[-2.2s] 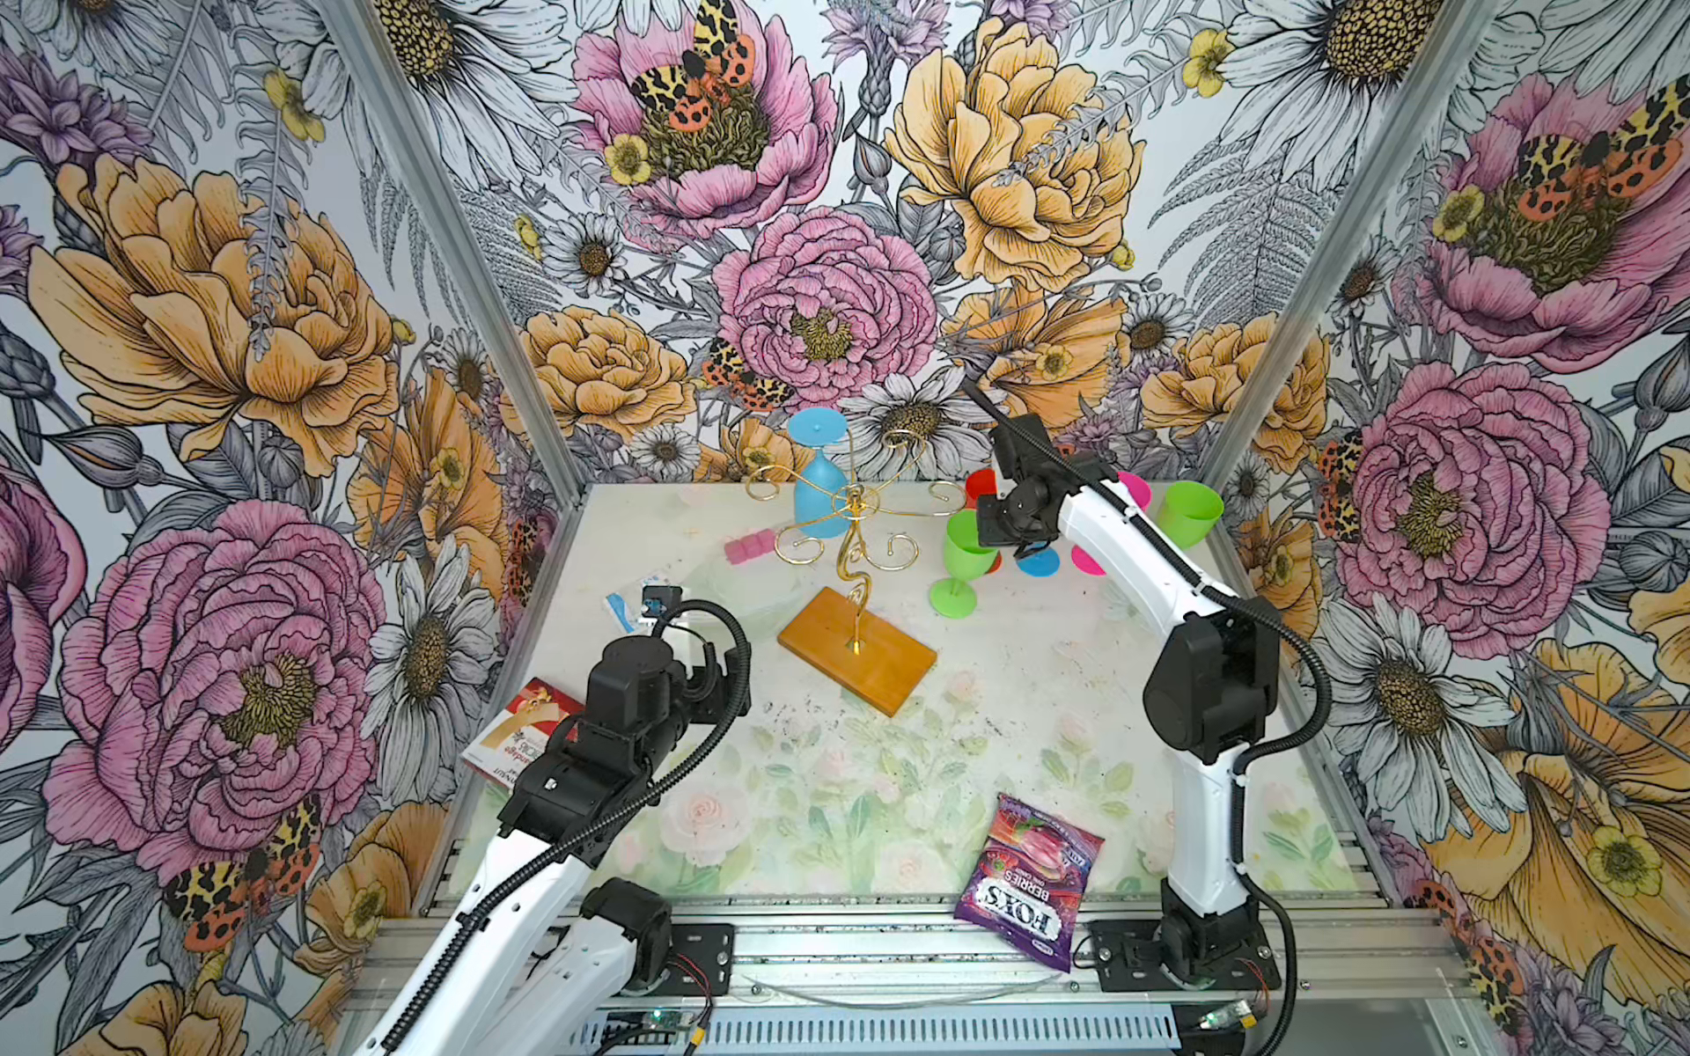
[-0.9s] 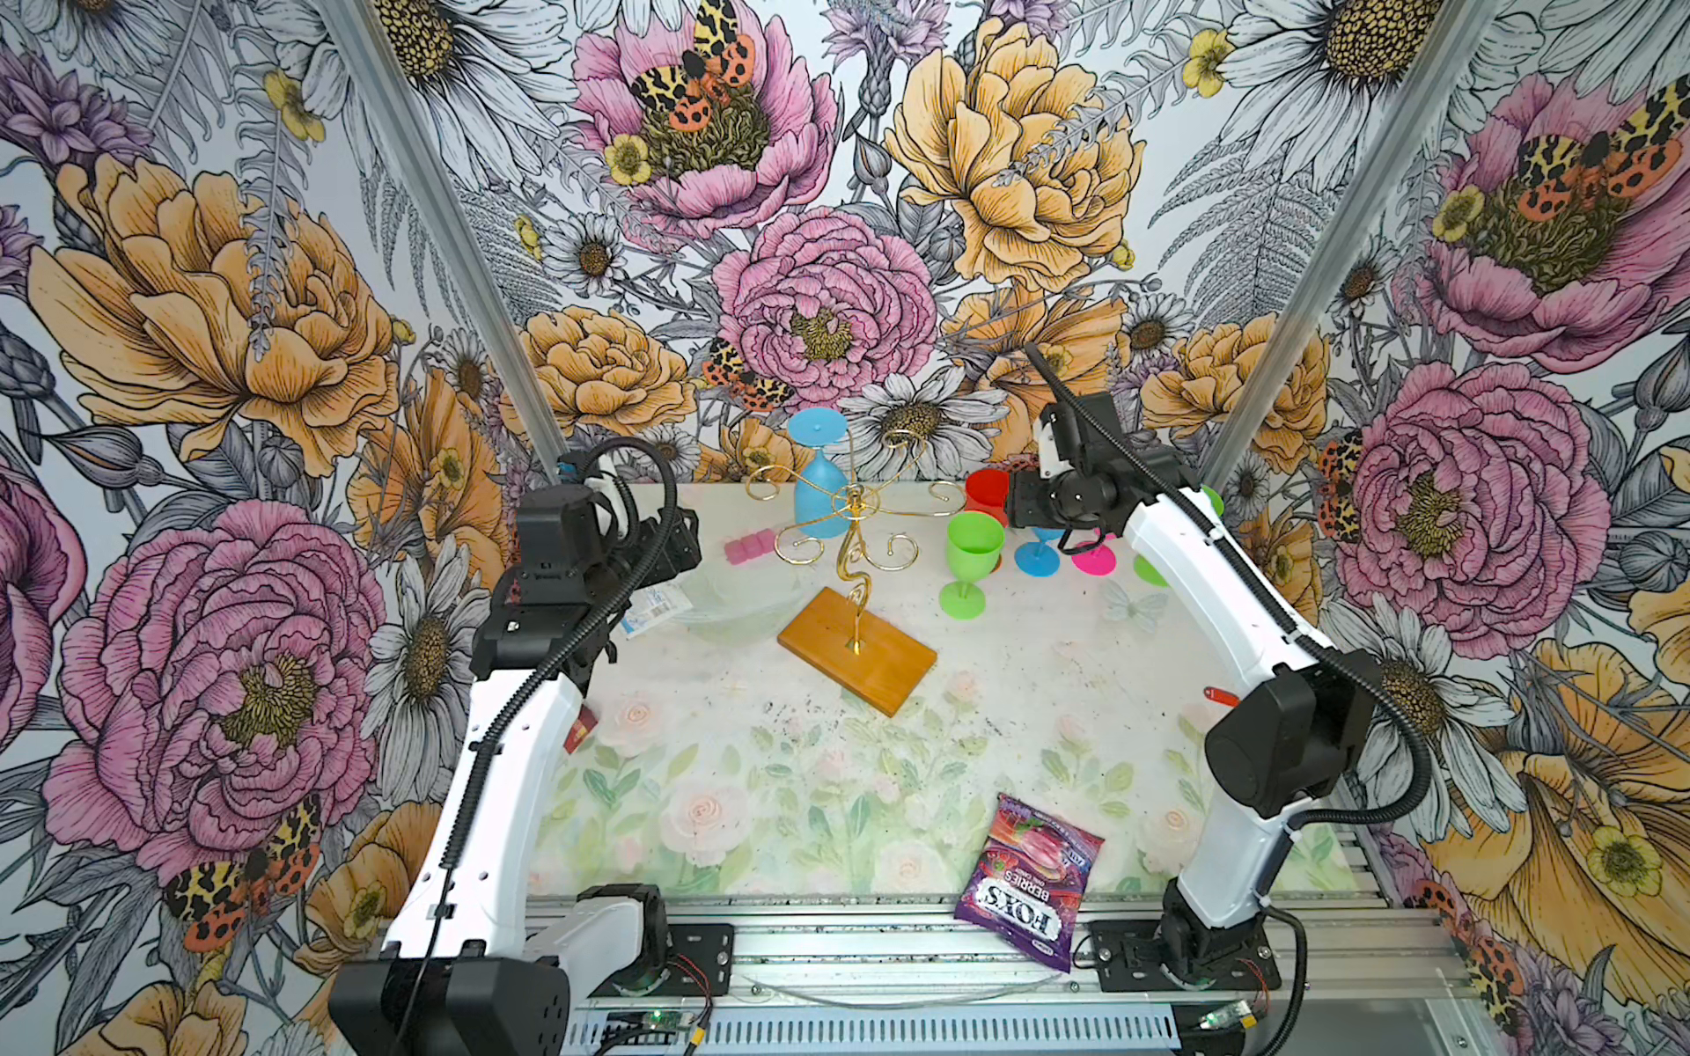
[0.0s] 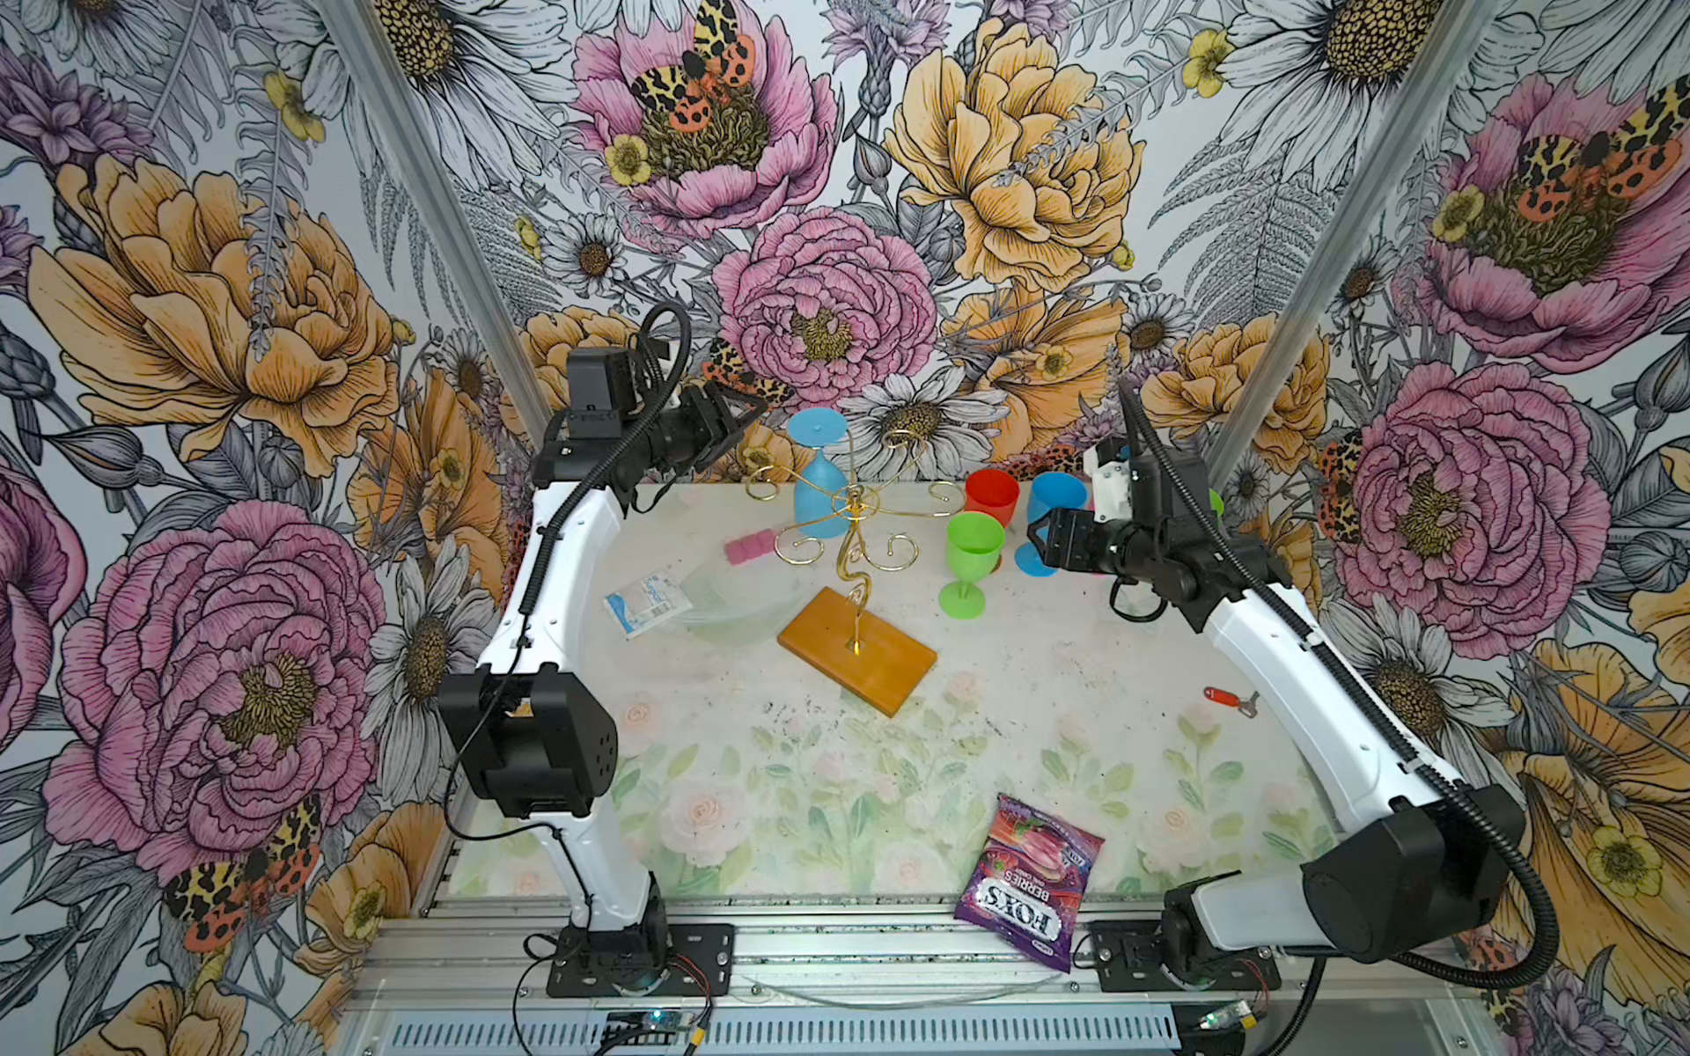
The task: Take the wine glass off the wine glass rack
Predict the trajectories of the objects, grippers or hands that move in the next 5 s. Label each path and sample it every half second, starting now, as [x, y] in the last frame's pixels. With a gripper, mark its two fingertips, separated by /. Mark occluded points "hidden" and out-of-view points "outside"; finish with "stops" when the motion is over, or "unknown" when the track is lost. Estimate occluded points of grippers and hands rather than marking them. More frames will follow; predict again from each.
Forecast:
left gripper: [739, 391]/[766, 409] [790, 407]/[798, 428] [798, 413]/[802, 430] [802, 416]/[803, 429] [802, 416]/[802, 427] [800, 414]/[800, 425] [807, 416]/[807, 426] [814, 417]/[814, 427] [815, 418]/[815, 428] [814, 419]/[814, 428] [799, 421]/[799, 429]

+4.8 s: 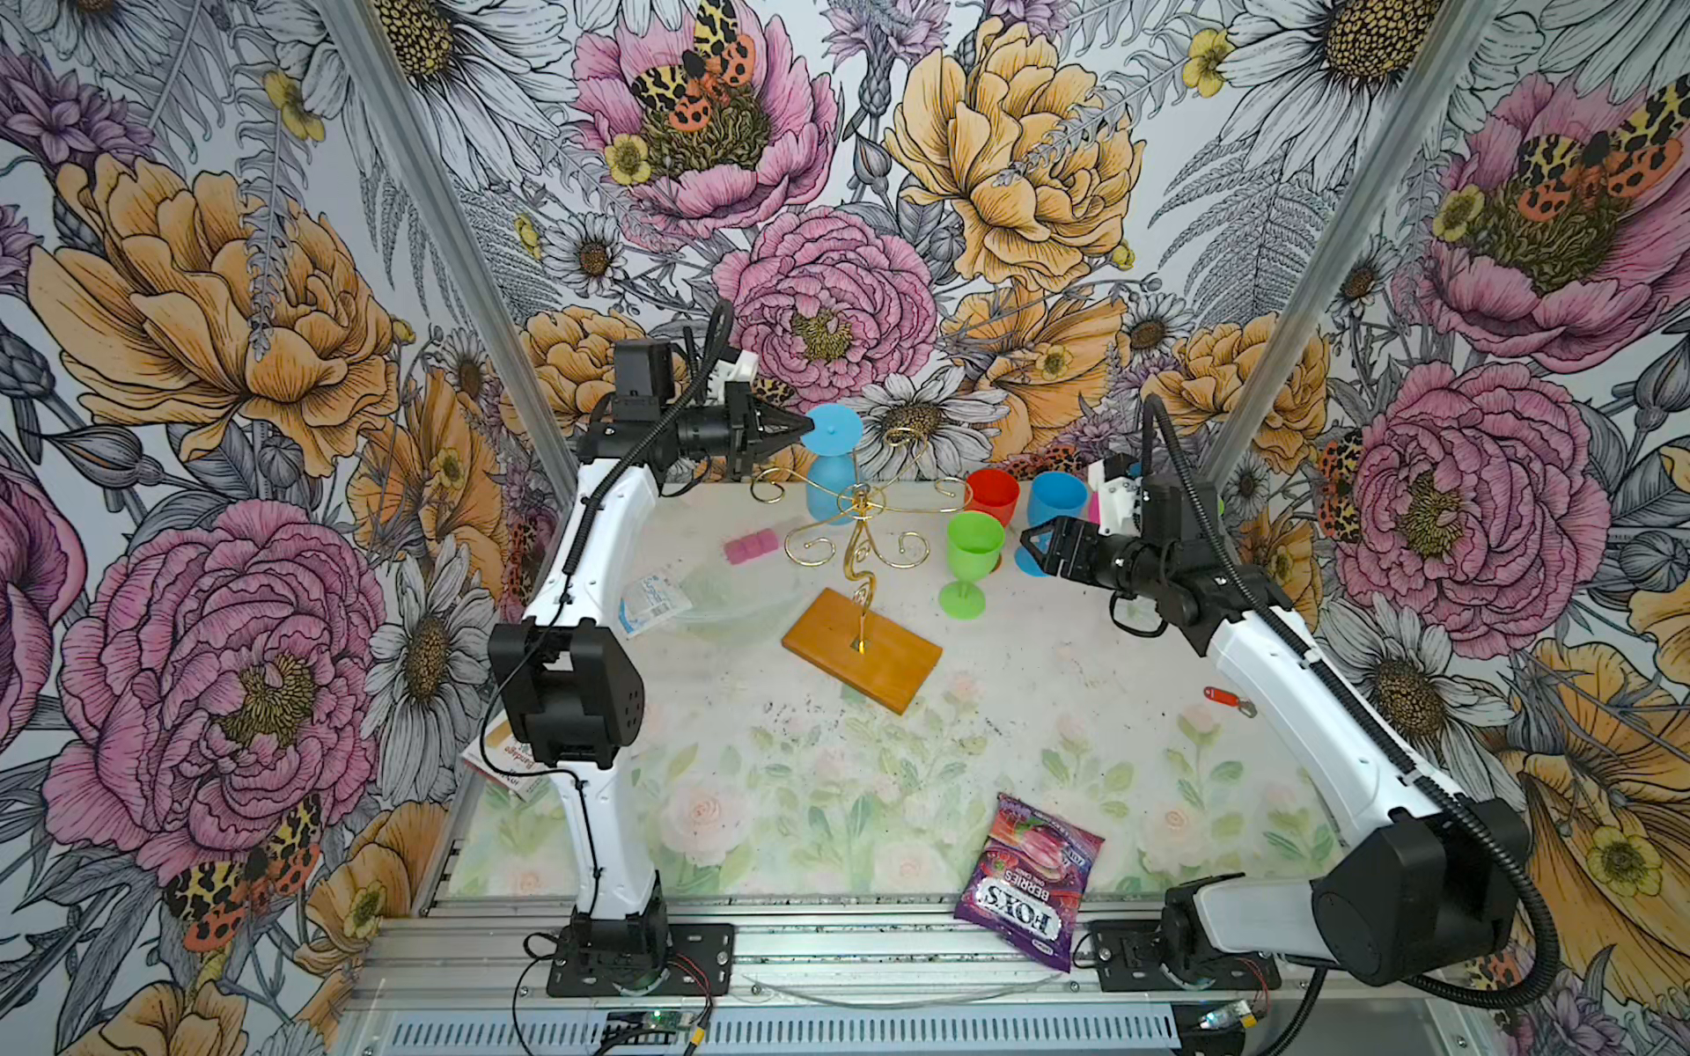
light blue wine glass: [832, 467] [800, 467] [750, 438] [848, 493] [946, 548] [1022, 602] [1009, 655] [998, 637] [991, 636] stops
left gripper: [813, 420]/[813, 428] [776, 422]/[776, 430] [742, 401]/[742, 409] [836, 504]/[836, 513] [931, 607]/[931, 617] [1000, 695]/[1001, 706] [972, 726]/[974, 737] [961, 704]/[966, 712] [952, 702]/[957, 710] stops
right gripper: [1022, 533]/[1040, 565] [1019, 533]/[1038, 565] [1019, 536]/[1038, 568] [1042, 537]/[1060, 568] [1065, 538]/[1083, 568] [1082, 539]/[1101, 568] [1080, 541]/[1098, 570] [1049, 579]/[1061, 599] [1037, 588]/[1047, 607] [1032, 585]/[1042, 602] [1036, 579]/[1047, 593]

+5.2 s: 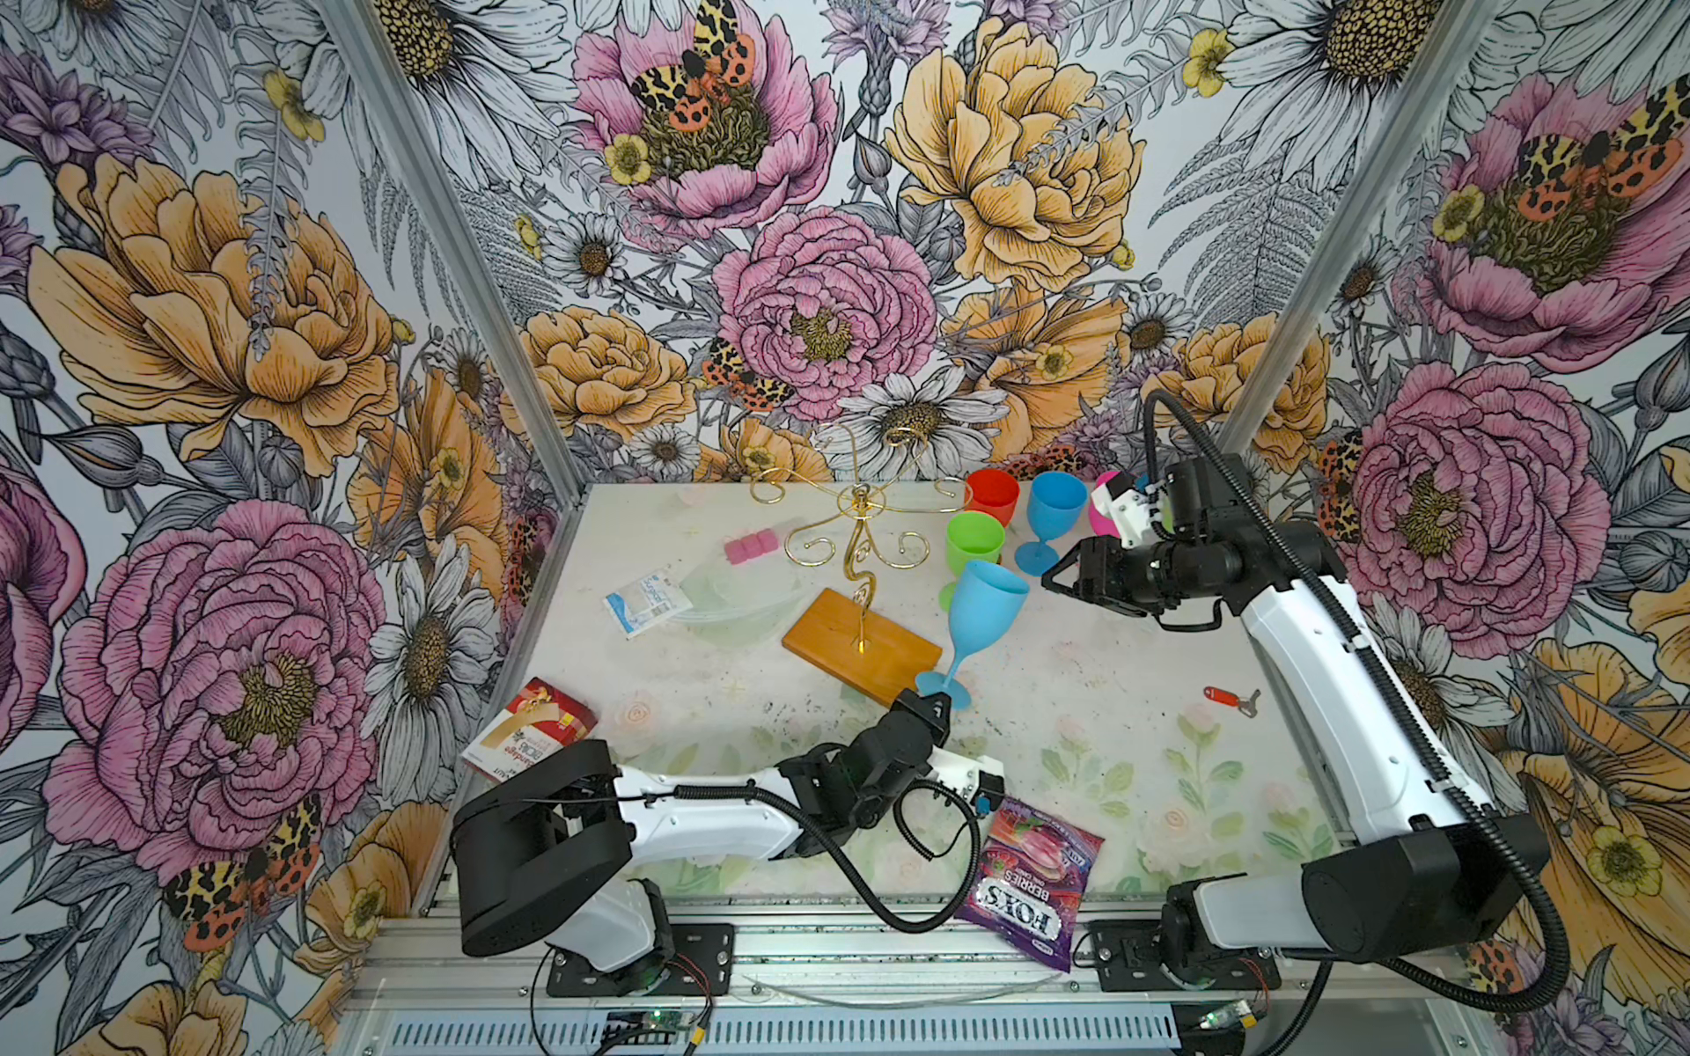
light blue wine glass: [977, 626] [982, 618] [985, 618] [985, 610] [1026, 582] [1057, 574] [1053, 567] [1042, 558] [1036, 554] [1037, 559] [1040, 568]
left gripper: [940, 692]/[945, 700] [943, 684]/[951, 692] [943, 684]/[951, 692] [937, 678]/[953, 686] [924, 660]/[946, 664] [901, 630]/[937, 655] [786, 607]/[838, 649] [701, 610]/[761, 631] [669, 616]/[733, 617] [650, 610]/[717, 609] [634, 602]/[702, 599]
right gripper: [1040, 576]/[1051, 589] [1019, 568]/[1030, 583] [1019, 573]/[1027, 583] [1022, 573]/[1030, 583] [1071, 550]/[1077, 561] [1099, 541]/[1104, 554] [1082, 536]/[1087, 551] [1063, 530]/[1068, 548] stops

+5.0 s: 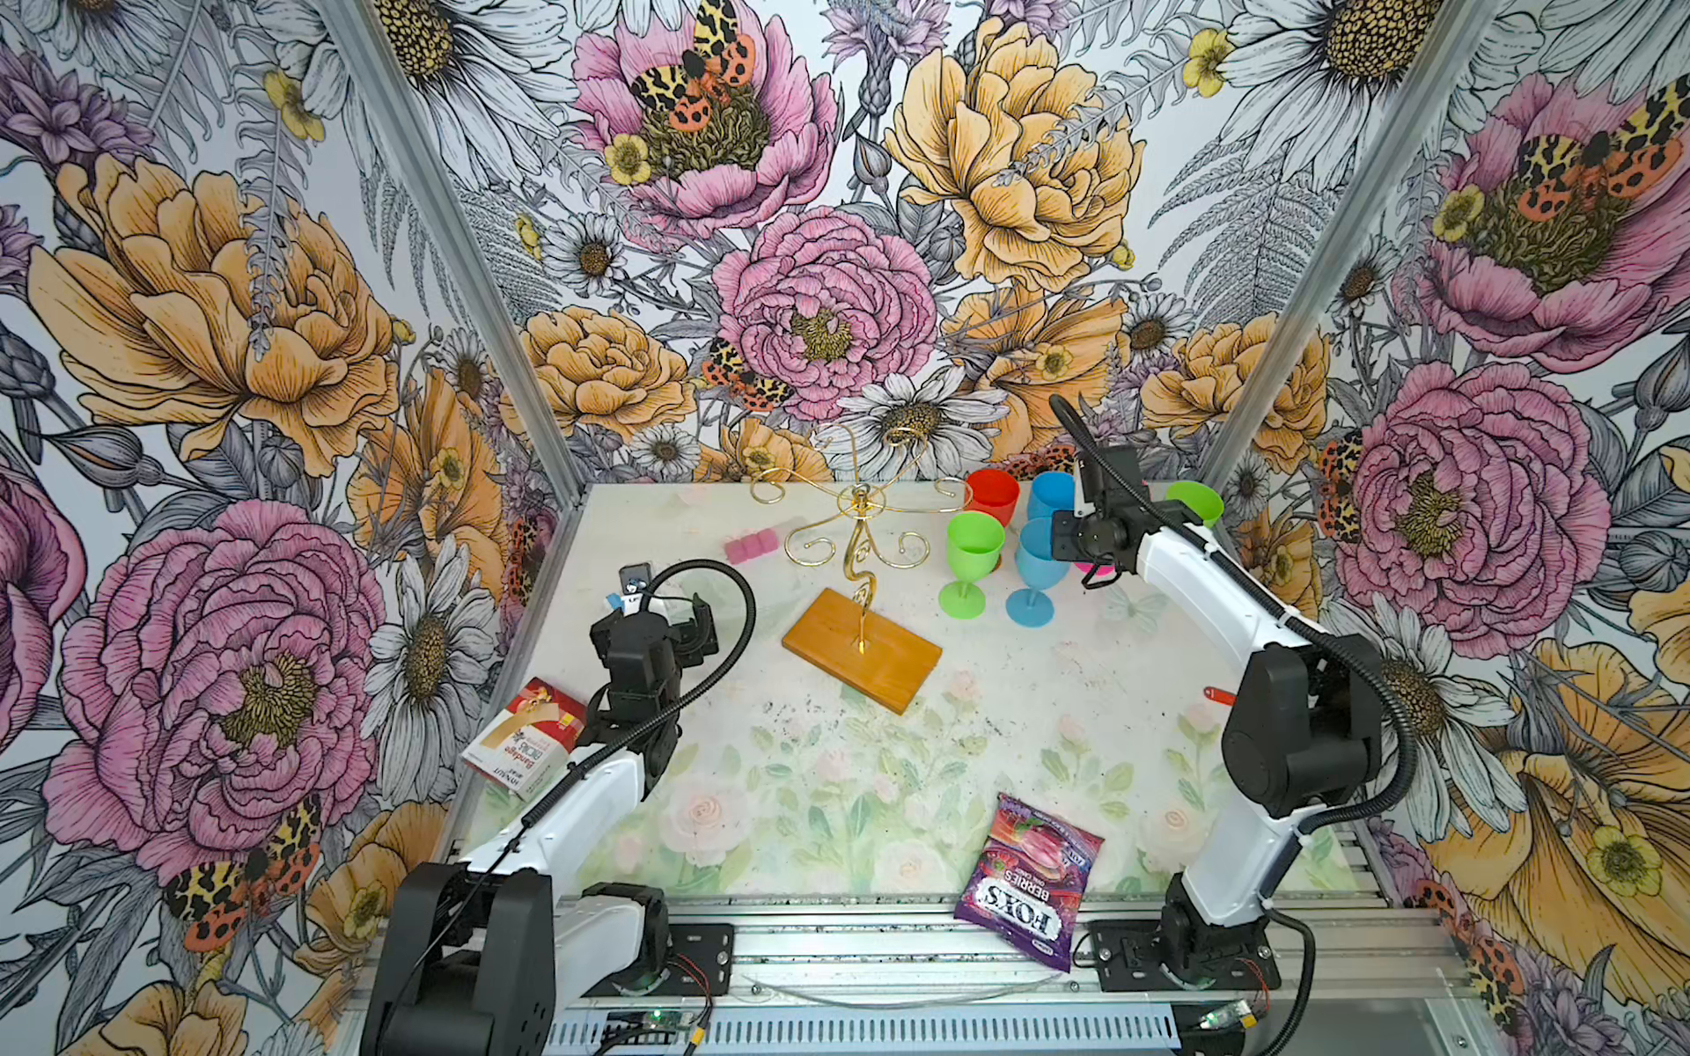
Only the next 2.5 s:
right gripper: [1051, 533]/[1059, 554] [1086, 532]/[1088, 560] [1120, 566]/[1113, 596] [1121, 619]/[1108, 652] stops

